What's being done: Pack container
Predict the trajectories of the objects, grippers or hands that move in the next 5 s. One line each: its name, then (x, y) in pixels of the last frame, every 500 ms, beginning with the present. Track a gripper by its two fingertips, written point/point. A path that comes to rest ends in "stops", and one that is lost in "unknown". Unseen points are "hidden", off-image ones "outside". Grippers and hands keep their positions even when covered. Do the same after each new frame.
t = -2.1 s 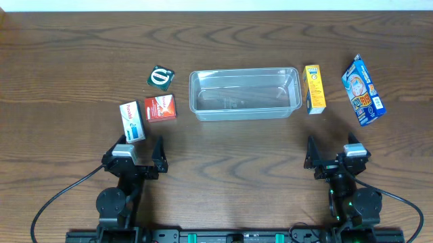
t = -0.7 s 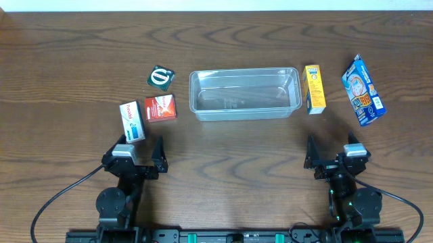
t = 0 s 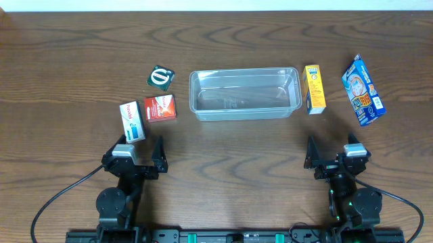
blue Kool Fever box: (363, 90) (363, 90) (363, 90) (363, 90) (363, 90) (363, 90) (363, 90) (363, 91) (361, 91) (359, 92) (361, 82)
robot's right gripper: (310, 137)/(347, 133) (310, 137)/(347, 133) (313, 107)/(353, 100) (299, 62)/(335, 51) (299, 69)/(335, 57) (339, 49)/(379, 49) (362, 59)/(397, 67) (356, 78)/(386, 86) (354, 88)/(374, 93) (357, 96)/(364, 97) (358, 91)/(362, 92)

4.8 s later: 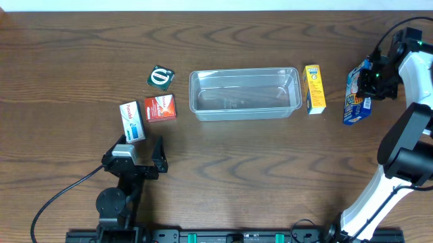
blue Kool Fever box: (358, 92) (364, 69) (337, 43) (257, 65) (258, 82) (258, 94) (257, 96) stops
robot's right gripper: (359, 95)/(362, 96) (365, 73)/(369, 74) (336, 52)/(339, 52) (264, 74)/(265, 72) (254, 78)/(255, 72) (254, 86)/(255, 80) (247, 88)/(255, 68) (221, 84)/(226, 79) (222, 101)/(222, 101) (224, 100)/(224, 100) (225, 101)/(226, 101)

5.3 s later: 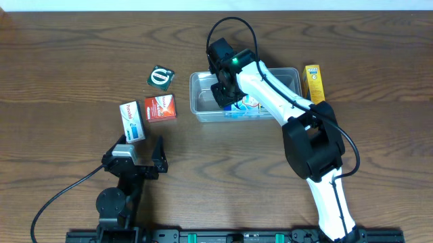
blue Kool Fever box: (256, 98) (256, 99) (262, 100) (267, 101) (267, 100) (267, 99) (265, 98) stops
clear plastic container: (246, 95) (246, 96) (251, 97) (256, 99) (256, 98) (255, 97) (253, 95) stops
robot's right gripper: (227, 100)/(227, 100) (227, 101)/(227, 101) (236, 100)/(236, 100) (240, 102)/(240, 102) (231, 97)/(237, 94) (210, 99)/(222, 93) (204, 91)/(217, 85) (204, 86)/(218, 81) (207, 84)/(230, 77) (298, 46)/(335, 52) (346, 61)/(381, 74)

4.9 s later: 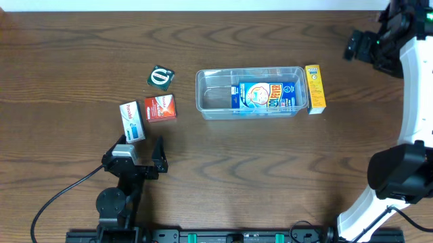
robot's right gripper: (346, 56)/(382, 69) (332, 78)/(365, 86) (320, 83)/(351, 87) (308, 87)/(337, 88) (307, 92)/(332, 93) (310, 90)/(332, 91) (312, 88)/(334, 88) (309, 94)/(330, 94) (311, 96)/(328, 96) (319, 72)/(338, 71) (313, 83)/(336, 78)

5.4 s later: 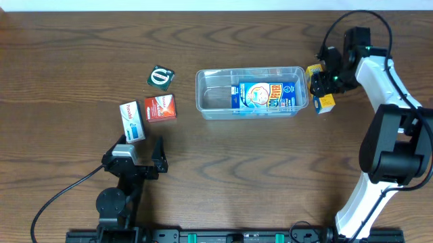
yellow medicine box: (320, 88) (321, 87) (323, 83) (310, 70) (282, 70) (269, 74) (267, 80) (266, 86) (267, 91) (270, 95) (272, 96)
robot's right gripper: (312, 91)/(331, 86) (316, 92)/(325, 90) (319, 86)/(328, 85) (320, 61)/(330, 60) (280, 67)/(287, 62) (266, 88)/(270, 82) (267, 87)/(271, 80) (268, 94)/(271, 87) (268, 95)/(273, 86) (267, 97)/(274, 85) (265, 92)/(276, 82)

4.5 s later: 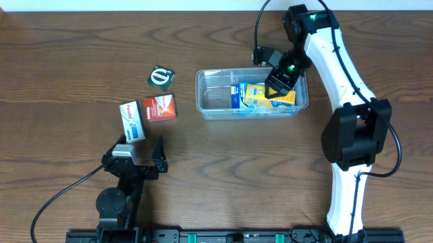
robot's right gripper: (267, 97)/(274, 85) (265, 92)/(276, 82) (265, 83)/(267, 82) (265, 80)/(266, 79) (267, 78)/(267, 78) (268, 82)/(268, 82) (267, 88)/(267, 88) (263, 81)/(264, 81) (263, 80)/(263, 80) (264, 87)/(264, 87) (266, 91)/(266, 91)

